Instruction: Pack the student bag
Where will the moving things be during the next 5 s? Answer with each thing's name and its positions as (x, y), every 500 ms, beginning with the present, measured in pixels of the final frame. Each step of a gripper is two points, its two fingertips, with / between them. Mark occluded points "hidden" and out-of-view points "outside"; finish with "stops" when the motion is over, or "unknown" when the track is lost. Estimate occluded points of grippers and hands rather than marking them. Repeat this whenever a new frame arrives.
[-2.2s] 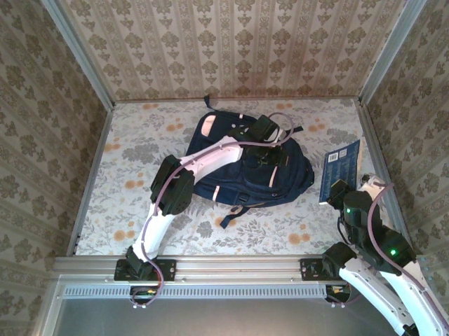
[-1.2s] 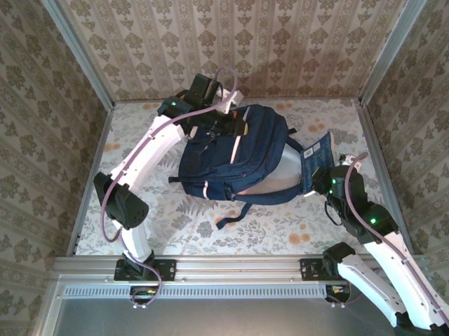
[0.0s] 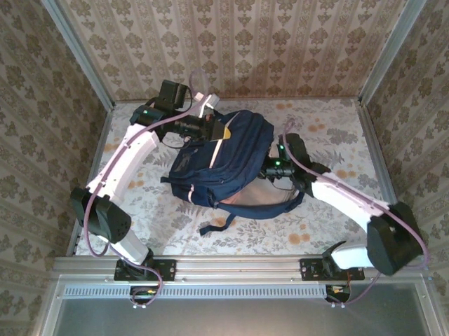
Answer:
navy blue backpack: (233, 165) (227, 160) (226, 159) (232, 167) (233, 170) (234, 170) stops
robot's left gripper: (229, 135)/(229, 135) (227, 132)/(227, 131) (221, 129)/(221, 129) (248, 150)/(248, 150) (235, 147)/(244, 147) (186, 164)/(199, 162) (170, 172)/(183, 169) (168, 175)/(181, 173) (168, 175)/(181, 173) (168, 175)/(181, 173) (171, 187)/(184, 181)
robot's right gripper: (242, 165)/(243, 166) (223, 146)/(235, 156) (253, 149)/(269, 159) (287, 170)/(300, 175) (251, 206)/(262, 202) (229, 219)/(237, 220) (219, 223)/(226, 225) (218, 223)/(224, 225) (219, 219)/(224, 222) (223, 216)/(225, 217) (237, 215)/(237, 215)

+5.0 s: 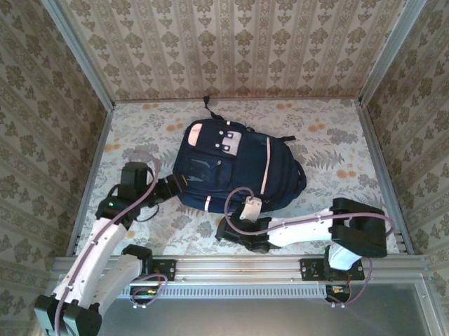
navy blue backpack: (237, 169) (237, 170) (238, 171) (236, 171) (232, 172) (230, 172) (230, 170) (232, 162) stops
robot's left gripper: (172, 188)/(184, 181) (186, 210)/(197, 199) (191, 206)/(202, 195) (197, 197)/(198, 196) (187, 195)/(187, 195) (183, 193)/(183, 193) (180, 182)/(185, 177) (171, 174)/(182, 163) (186, 203)/(193, 192) (194, 198)/(196, 195) (194, 197)/(194, 196)
robot's right gripper: (237, 215)/(238, 215) (235, 219)/(235, 219) (238, 222)/(239, 221) (237, 223)/(238, 223) (241, 222)/(241, 222) (256, 220)/(256, 220) (255, 223)/(255, 222) (217, 222)/(217, 222) (208, 222)/(209, 222) (208, 222)/(208, 222) (212, 224)/(213, 224)

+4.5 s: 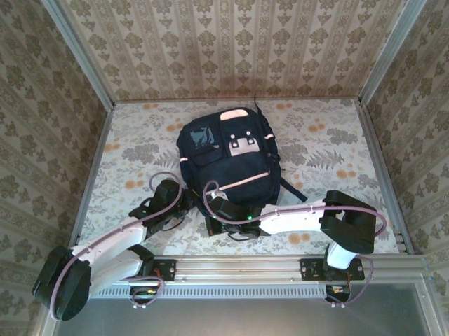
robot's left gripper: (194, 198)/(195, 196) (194, 197)/(194, 196) (191, 196)/(191, 196) (185, 198)/(192, 190) (195, 211)/(201, 203) (195, 203)/(195, 203) (183, 197)/(183, 197) (183, 177)/(191, 172) (184, 194)/(189, 187) (192, 191)/(195, 186) (196, 192)/(196, 192)
robot's right gripper: (208, 222)/(208, 222) (213, 224)/(213, 224) (223, 223)/(223, 223) (222, 223)/(222, 223) (216, 225)/(216, 224) (218, 224)/(219, 224) (220, 220)/(220, 220) (205, 208)/(206, 208) stops

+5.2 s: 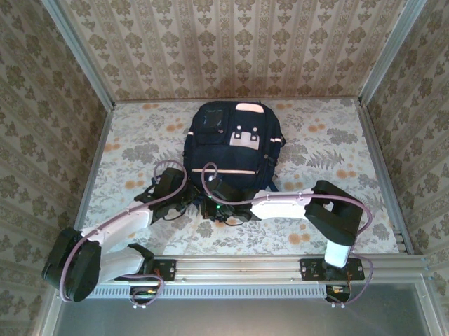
navy blue backpack: (232, 155) (232, 158) (231, 160) (231, 161) (230, 162) (229, 163) (226, 163) (222, 162) stops
robot's left gripper: (196, 193)/(196, 193) (194, 194)/(194, 194) (196, 198)/(196, 198) (196, 199)/(196, 199) (196, 199)/(196, 199) (196, 197)/(196, 197) (170, 182)/(177, 177) (170, 205)/(180, 194) (179, 215)/(189, 204) (182, 204)/(190, 195) (190, 202)/(194, 198)
robot's right gripper: (203, 209)/(203, 209) (210, 213)/(210, 213) (214, 217)/(215, 217) (223, 219)/(223, 219) (227, 217)/(227, 217) (241, 214)/(242, 214) (212, 218)/(212, 218) (202, 215)/(203, 215) stops

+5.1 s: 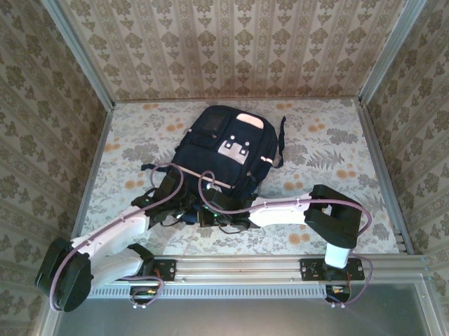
navy blue backpack: (222, 162) (222, 163) (222, 164) (220, 165) (219, 166) (218, 166) (218, 165) (218, 165) (218, 166) (226, 170) (238, 176)
robot's left gripper: (191, 200)/(192, 199) (193, 200)/(193, 200) (192, 200)/(192, 200) (186, 201)/(186, 201) (181, 212)/(191, 203) (191, 214)/(199, 205) (195, 208)/(197, 205) (192, 205)/(192, 205) (189, 209)/(193, 203) (178, 200)/(195, 192) (162, 186)/(185, 183)
robot's right gripper: (202, 216)/(202, 216) (212, 216)/(213, 216) (223, 216)/(223, 216) (236, 212)/(236, 212) (229, 219)/(229, 219) (228, 219)/(228, 219) (228, 219)/(228, 219) (235, 211)/(236, 211) (247, 202)/(248, 202) (265, 199)/(265, 200) (290, 197)/(290, 197)

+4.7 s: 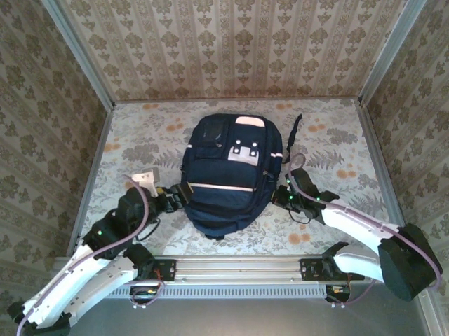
navy blue backpack: (231, 173) (243, 179) (248, 181) stops
robot's left gripper: (166, 188)/(188, 184) (162, 187)/(185, 184) (160, 182)/(185, 183) (165, 150)/(191, 160) (129, 173)/(155, 172) (140, 158)/(163, 159) (141, 156)/(165, 158) (138, 159)/(162, 160) stops
robot's right gripper: (275, 197)/(275, 197) (295, 196)/(297, 198) (291, 184)/(311, 193) (298, 159)/(324, 160) (313, 162)/(340, 166) (316, 159)/(340, 164) (299, 151)/(323, 151) stops

